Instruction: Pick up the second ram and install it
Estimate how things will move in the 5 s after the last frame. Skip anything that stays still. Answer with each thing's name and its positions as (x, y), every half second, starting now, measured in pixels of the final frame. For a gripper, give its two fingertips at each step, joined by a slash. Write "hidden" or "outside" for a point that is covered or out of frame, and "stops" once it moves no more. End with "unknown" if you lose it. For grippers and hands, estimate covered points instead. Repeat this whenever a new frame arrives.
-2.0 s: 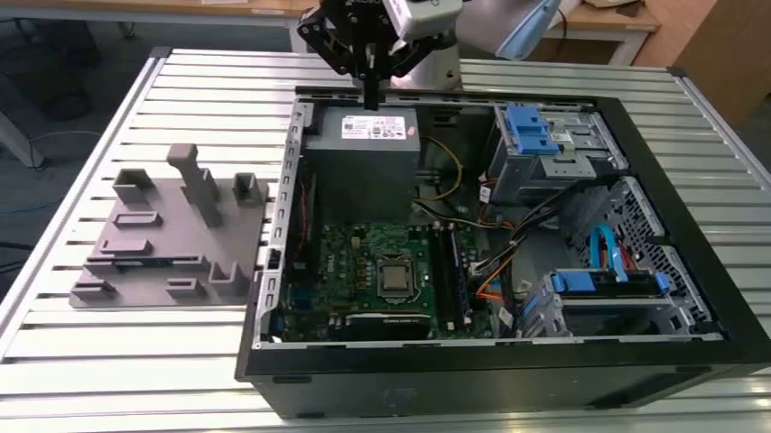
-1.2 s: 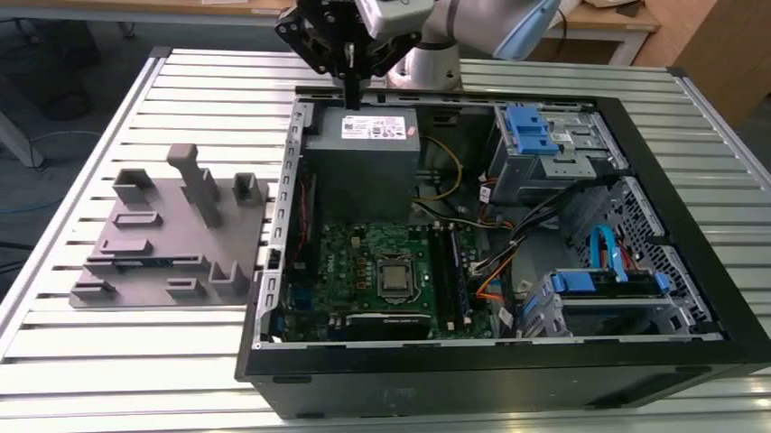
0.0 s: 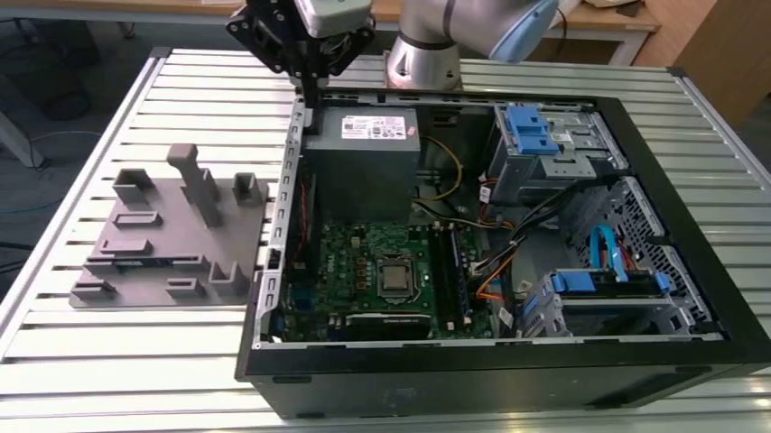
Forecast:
gripper: (316, 105)/(315, 105) (305, 105)/(304, 105) (297, 105)/(297, 105) (288, 105)/(288, 105) (281, 105)/(280, 104) (273, 104)/(273, 104) (262, 104)/(261, 104) (252, 104)/(251, 104) (242, 104)/(241, 104) (232, 104)/(231, 104) (222, 104)/(221, 104)

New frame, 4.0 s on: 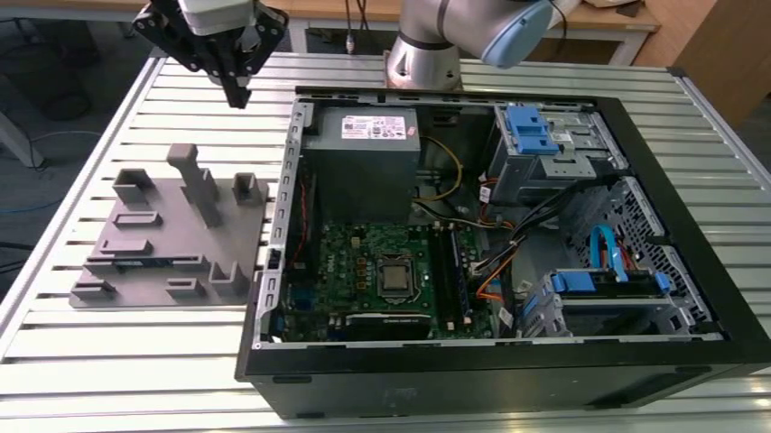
gripper: (242, 104)/(241, 104) (232, 104)/(231, 104) (222, 104)/(221, 104) (211, 103)/(210, 103) (202, 103)/(201, 103) (191, 103)/(191, 103) (182, 103)/(182, 103) (173, 103)/(172, 103) (163, 103)/(163, 103) (154, 103)/(154, 103) (147, 103)/(147, 103)

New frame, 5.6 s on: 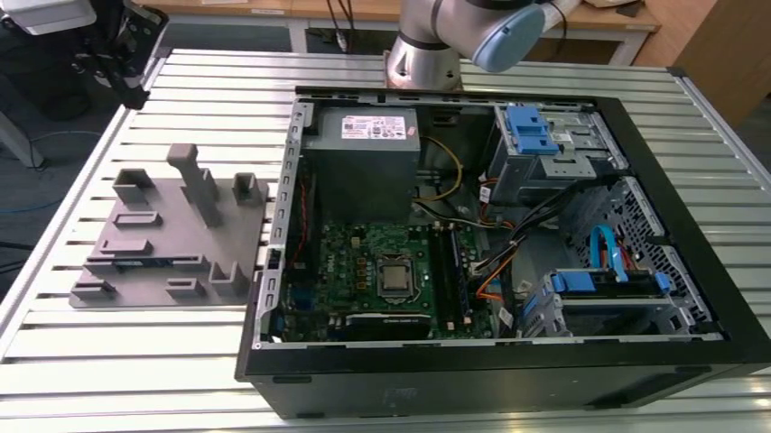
gripper: (139, 104)/(139, 104) (130, 112)/(130, 112) (124, 123)/(124, 123) (125, 136)/(124, 136) (125, 146)/(124, 146) (124, 154)/(124, 154) (126, 162)/(125, 162) (127, 170)/(127, 170) (129, 176)/(128, 176) (130, 181)/(130, 181) (132, 187)/(131, 187)

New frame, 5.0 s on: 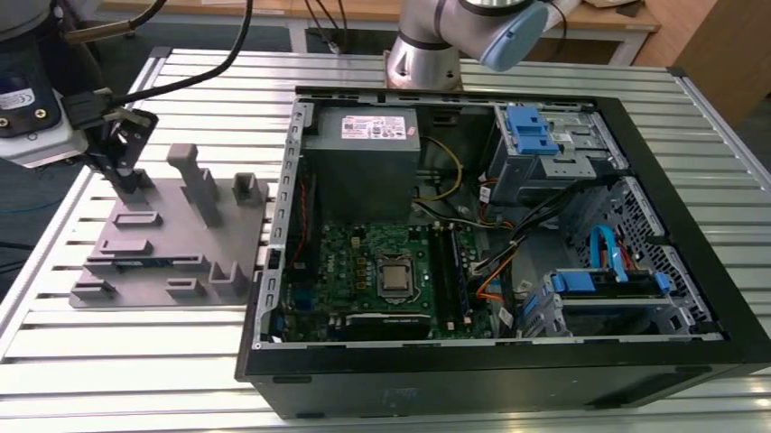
gripper: (132, 187)/(131, 187) (133, 193)/(132, 193) (134, 200)/(134, 200) (136, 207)/(136, 207) (138, 213)/(137, 213) (139, 218)/(139, 218) (141, 222)/(140, 222) (143, 227)/(142, 227) (145, 231)/(145, 231) (147, 235)/(147, 235) (146, 239)/(146, 238)

